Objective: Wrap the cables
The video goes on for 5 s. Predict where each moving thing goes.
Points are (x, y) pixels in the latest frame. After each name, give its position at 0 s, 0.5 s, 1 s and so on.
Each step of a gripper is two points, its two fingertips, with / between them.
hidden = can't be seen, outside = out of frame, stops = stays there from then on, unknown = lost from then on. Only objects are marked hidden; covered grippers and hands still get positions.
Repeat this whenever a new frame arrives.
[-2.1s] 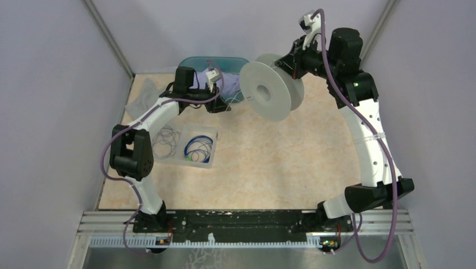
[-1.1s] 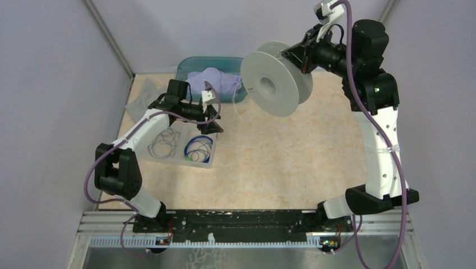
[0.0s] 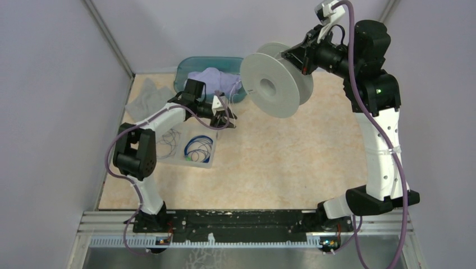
white plastic spool: (277, 80) (277, 79) (276, 77) (278, 74) (278, 84) (277, 98) (276, 108) (272, 116) (267, 122) (266, 114) (266, 96)
thin white cable: (233, 94) (236, 95) (242, 99) (258, 108) (270, 109) (274, 109) (273, 109) (264, 104) (251, 95) (242, 96) (238, 94)
robot's left gripper: (237, 119)/(236, 126) (234, 133)/(234, 133) (239, 148)/(239, 148) (246, 163)/(246, 163) (261, 160)/(261, 160) (272, 141)/(272, 141) (273, 123)/(273, 123) (257, 90)/(257, 90) (245, 81)/(245, 81) (236, 95)/(236, 95) (240, 107)/(241, 110)
robot's right gripper: (283, 52)/(284, 52) (284, 55)/(285, 55) (284, 51)/(284, 51) (289, 49)/(289, 49) (287, 63)/(288, 63) (279, 80)/(280, 79) (280, 87)/(280, 87) (274, 95)/(275, 95) (268, 102)/(268, 101) (268, 94)/(268, 94) (270, 72)/(271, 71)

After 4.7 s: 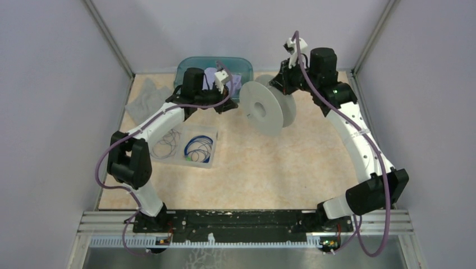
white plastic spool: (267, 105) (265, 92) (266, 96) (265, 97) (265, 98) (264, 98) (265, 98) (274, 81) (282, 78) (286, 95) (285, 109)
thin white cable: (241, 100) (237, 91) (232, 89) (231, 95) (230, 93) (229, 90) (229, 85) (245, 100) (264, 113) (280, 111) (283, 112)
robot's left gripper: (238, 105)/(238, 105) (240, 109)/(243, 116) (232, 109)/(234, 122) (226, 107)/(226, 126) (234, 116)/(232, 130) (235, 121)/(234, 127) (236, 125)/(236, 125) (240, 143)/(240, 143) (249, 168)/(249, 168) (269, 155)/(269, 155) (284, 120)/(284, 120)
robot's right gripper: (270, 82)/(271, 82) (271, 67)/(271, 67) (271, 70)/(272, 70) (270, 72)/(270, 72) (268, 71)/(268, 70) (268, 70)/(269, 70) (270, 71)/(270, 71) (284, 55)/(285, 54) (294, 55)/(295, 55) (297, 75)/(297, 75) (289, 87)/(290, 87)

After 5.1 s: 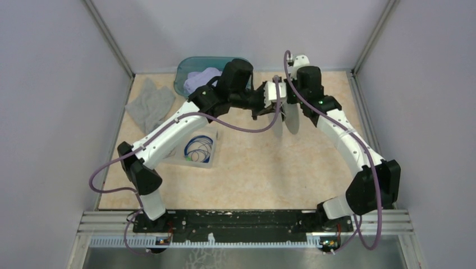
white plastic spool: (284, 113) (275, 124) (273, 119) (270, 114) (268, 106) (265, 96) (264, 95) (261, 103) (263, 107) (272, 99) (274, 98)
thin white cable: (283, 112) (266, 103) (257, 105) (249, 108) (245, 108) hidden hidden hidden hidden (297, 84) (298, 84)
robot's left gripper: (280, 110)/(280, 110) (257, 90)/(257, 90) (242, 108)/(242, 108) (246, 112)/(246, 112) (246, 115)/(246, 115) (245, 120)/(245, 120) (248, 110)/(248, 110) (251, 108)/(251, 108) (252, 112)/(252, 113) (244, 112)/(245, 114) (234, 110)/(236, 114)
robot's right gripper: (287, 91)/(288, 91) (277, 103)/(278, 103) (274, 103)/(274, 103) (277, 91)/(277, 91) (277, 83)/(278, 83) (276, 77)/(276, 77) (276, 76)/(276, 76) (272, 84)/(272, 84) (274, 85)/(274, 85) (284, 80)/(285, 80) (286, 80)/(287, 80)

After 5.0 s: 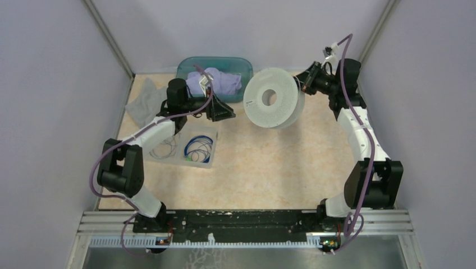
white plastic spool: (274, 98) (263, 114) (246, 135) (243, 138) (245, 140) stops
thin white cable: (298, 84) (283, 100) (263, 120) hidden hidden hidden hidden hidden hidden hidden hidden
robot's left gripper: (233, 110)/(235, 114) (218, 102)/(223, 109) (213, 99)/(221, 109) (214, 100)/(221, 111) (214, 101)/(221, 112) (214, 102)/(221, 113) (207, 99)/(218, 109) (174, 84)/(195, 91) (158, 90)/(180, 96) (159, 101)/(181, 109) (158, 100)/(180, 109)
robot's right gripper: (287, 81)/(287, 81) (272, 97)/(273, 97) (250, 121)/(251, 121) (247, 123)/(248, 124) (248, 126)/(251, 127) (255, 123)/(258, 124) (265, 117)/(270, 116) (283, 94)/(302, 86) (295, 102)/(319, 95) (296, 112)/(320, 104) (303, 109)/(328, 101)

